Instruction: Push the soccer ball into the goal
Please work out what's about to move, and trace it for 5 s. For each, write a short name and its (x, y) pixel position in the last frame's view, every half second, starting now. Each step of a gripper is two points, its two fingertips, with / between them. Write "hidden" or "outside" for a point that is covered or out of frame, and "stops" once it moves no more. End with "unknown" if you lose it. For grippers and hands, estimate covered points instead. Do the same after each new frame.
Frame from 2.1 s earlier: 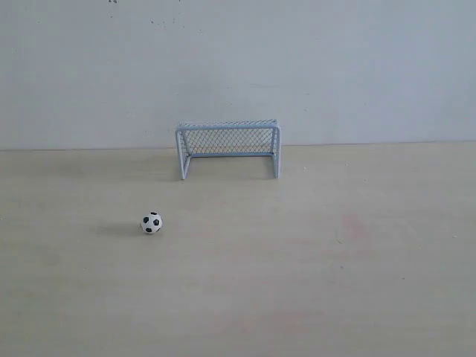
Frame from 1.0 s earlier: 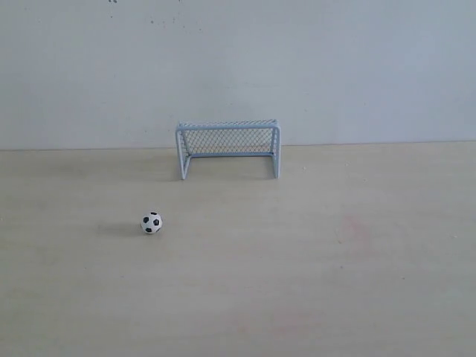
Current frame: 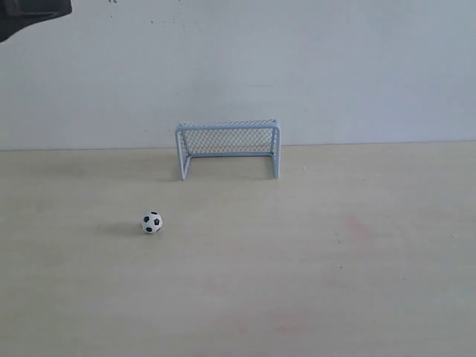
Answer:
robot's left gripper: outside (82, 4)/(85, 4) (88, 18)/(91, 19) (106, 38)/(109, 39) (43, 26)/(47, 29) (42, 125)/(45, 128) (71, 231)/(72, 235) (92, 217)/(91, 220) (89, 216)/(89, 219) (106, 225)/(105, 228) (114, 236)/(112, 238)

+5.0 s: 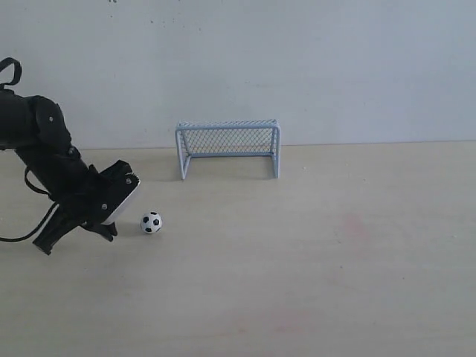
black and white soccer ball: (152, 223) (152, 223) (152, 223) (181, 197) (250, 173) (265, 165) (255, 163) (243, 162) (230, 169) (218, 178) (198, 186)
robot's left gripper: (114, 236)/(112, 238) (133, 244)/(131, 247) (134, 242)/(132, 245) (168, 192)/(167, 195) (158, 52)/(159, 55) (141, 97)/(142, 100) (109, 129)/(110, 133) (48, 74)/(48, 80) outside stops

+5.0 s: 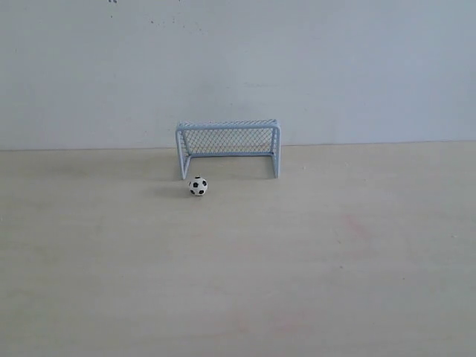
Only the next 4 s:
black and white soccer ball: (198, 186) (170, 192) (142, 198) (113, 203) (81, 206) (46, 208) hidden hidden hidden

